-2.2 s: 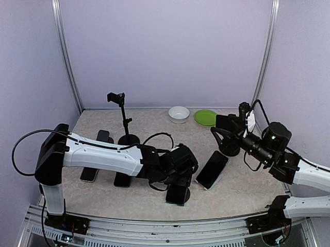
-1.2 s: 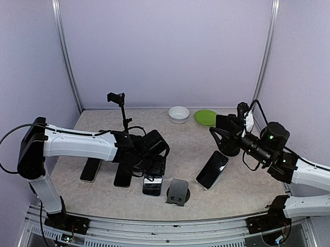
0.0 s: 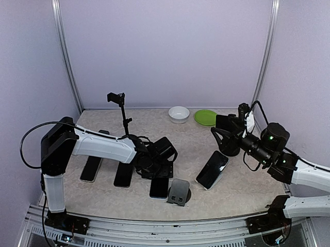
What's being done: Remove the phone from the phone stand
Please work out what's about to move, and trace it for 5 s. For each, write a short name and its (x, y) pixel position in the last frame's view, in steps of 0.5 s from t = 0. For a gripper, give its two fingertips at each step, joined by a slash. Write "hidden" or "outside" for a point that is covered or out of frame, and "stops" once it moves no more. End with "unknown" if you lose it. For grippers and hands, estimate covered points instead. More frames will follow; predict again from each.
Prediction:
dark grey phone stand: (178, 192) (178, 192) (178, 192) (179, 192) (179, 191) (177, 179) (173, 166) (166, 148) stops
robot's left gripper: (152, 174)/(170, 174) (152, 169)/(174, 169) (162, 177)/(185, 179) (168, 184)/(191, 187) (173, 186)/(190, 189) (175, 186)/(191, 189) (163, 156)/(178, 156) (158, 145)/(172, 145) (160, 141)/(174, 142) (157, 141)/(176, 142) (176, 133)/(197, 138)
robot's right gripper: (212, 129)/(229, 119) (213, 128)/(230, 118) (214, 127)/(231, 118) (214, 127)/(231, 118) (214, 128)/(231, 118) (214, 127)/(231, 118) (213, 129)/(230, 120) (212, 132)/(228, 124) (210, 136)/(225, 127) (212, 136)/(227, 128) (218, 132)/(233, 125)

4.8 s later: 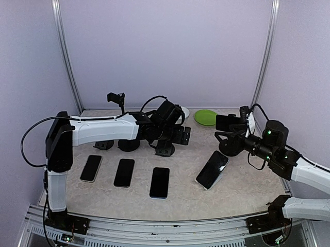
black phone with teal edge: (212, 170) (212, 170) (212, 170) (212, 170) (210, 167) (207, 161) (195, 153) (191, 153) (187, 151) (184, 149) (179, 147)
robot's left gripper: (168, 134)/(189, 137) (192, 144)/(212, 153) (202, 161)/(221, 171) (205, 167)/(223, 178) (206, 167)/(220, 175) (203, 160)/(217, 167) (189, 151)/(205, 156) (185, 153)/(201, 157) (182, 150)/(197, 154) (179, 148)/(194, 151) (175, 145)/(190, 149)
robot's right gripper: (216, 133)/(230, 127) (226, 127)/(240, 122) (228, 129)/(242, 125) (228, 131)/(241, 127) (226, 134)/(239, 131) (229, 139)/(241, 140) (218, 164)/(228, 166) (211, 172)/(220, 173) (207, 168)/(213, 167) (198, 157)/(204, 153) (206, 153)/(221, 152)

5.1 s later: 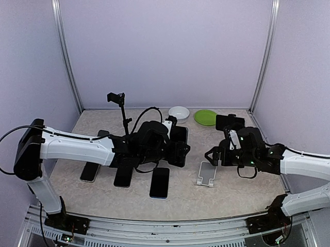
black phone with teal edge: (178, 147) (169, 142) (167, 144) (167, 144) (166, 144) (165, 145) (171, 153) (185, 169) (194, 180) (197, 184) (197, 185)
white folding phone stand: (207, 174) (207, 174) (206, 174) (204, 164) (201, 157) (197, 150) (195, 147) stops
robot's left gripper: (173, 145)/(188, 148) (164, 141)/(180, 143) (162, 142)/(178, 145) (162, 142)/(178, 144) (160, 144)/(175, 146) (160, 145)/(175, 146) (162, 150)/(178, 151) (180, 171)/(197, 172) (189, 182)/(205, 182) (190, 184)/(207, 183) (187, 184)/(209, 183)
robot's right gripper: (205, 155)/(222, 156) (194, 163)/(216, 164) (199, 166)/(217, 168) (198, 159)/(212, 160) (190, 143)/(204, 142) (188, 141)/(201, 140) (183, 136)/(203, 134) (192, 109)/(212, 106) (210, 113)/(230, 110) (225, 112)/(244, 111) (232, 113)/(250, 113)

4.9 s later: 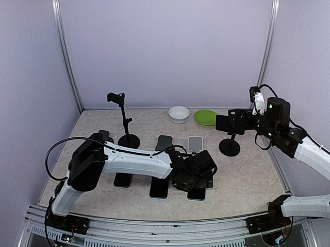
black phone in clear case: (230, 124) (230, 124) (230, 124) (230, 124) (231, 126) (231, 132) (231, 138) (231, 139) (231, 138) (233, 138) (234, 138)
black pole stand with round base: (230, 137) (230, 137) (230, 137) (230, 137) (230, 140) (229, 147) (228, 153) (227, 154) (228, 153) (231, 155) (234, 156)
robot's left gripper: (187, 184)/(209, 182) (185, 179)/(207, 181) (190, 156)/(209, 162) (189, 154)/(206, 166) (200, 135)/(215, 158) (212, 129)/(218, 154) (221, 128)/(222, 153) (221, 131)/(221, 150) (220, 132)/(222, 149) (221, 133)/(224, 150) (222, 135)/(226, 152)
robot's right gripper: (229, 111)/(248, 111) (243, 114)/(256, 115) (238, 126)/(247, 126) (237, 129)/(241, 129) (240, 131)/(241, 131) (241, 138)/(242, 138) (240, 143)/(241, 143) (240, 145)/(241, 145) (239, 146)/(243, 145) (238, 151)/(241, 150) (231, 152)/(234, 150)

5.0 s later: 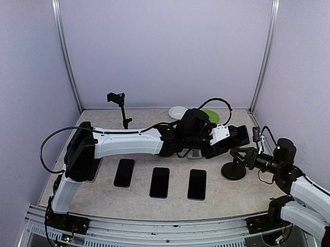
black phone in clear case: (234, 138) (233, 139) (233, 140) (228, 141) (227, 148) (226, 145) (225, 142) (224, 139) (226, 139) (228, 143) (231, 146)
black pole stand with round base: (234, 156) (234, 157) (234, 157) (228, 156) (224, 160) (223, 158) (223, 157) (222, 155) (223, 157) stops
robot's left gripper: (222, 135)/(226, 152) (221, 136)/(226, 152) (221, 134)/(224, 151) (217, 134)/(219, 151) (218, 139)/(218, 157) (217, 139)/(219, 157) (215, 142)/(223, 157) (214, 146)/(226, 154) (217, 146)/(229, 155) (218, 147)/(230, 158) (219, 149)/(230, 162)
robot's right gripper: (231, 152)/(234, 150) (232, 150)/(238, 149) (231, 152)/(239, 152) (231, 161)/(239, 162) (229, 168)/(233, 169) (224, 166)/(227, 167) (223, 164)/(226, 166) (223, 164)/(226, 165) (227, 152)/(234, 153) (233, 158)/(240, 156) (234, 158)/(239, 155)

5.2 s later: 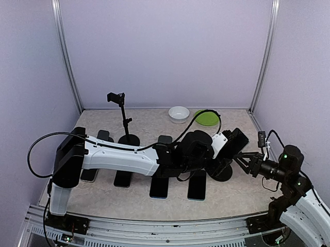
black phone in clear case: (232, 147) (231, 146) (230, 146) (230, 146) (229, 146) (227, 147) (230, 149) (226, 158) (209, 136) (202, 132) (201, 131)
black pole stand with round base: (223, 160) (223, 159) (223, 158) (223, 158) (223, 158) (223, 158) (222, 156) (224, 154) (225, 142) (223, 137) (223, 136)
robot's left gripper: (219, 149)/(230, 162) (218, 148)/(230, 161) (219, 144)/(235, 161) (220, 148)/(231, 160) (220, 147)/(231, 159) (220, 150)/(229, 162) (229, 154)/(235, 168) (222, 163)/(227, 178) (203, 141)/(212, 153) (199, 137)/(209, 148) (197, 136)/(208, 146)
robot's right gripper: (234, 157)/(237, 155) (235, 155)/(236, 154) (234, 155)/(236, 154) (234, 155)/(236, 154) (235, 154)/(237, 153) (235, 156)/(237, 155) (234, 151)/(235, 151) (233, 143)/(235, 142) (230, 133)/(233, 133) (229, 128)/(232, 128) (228, 119)/(238, 118)

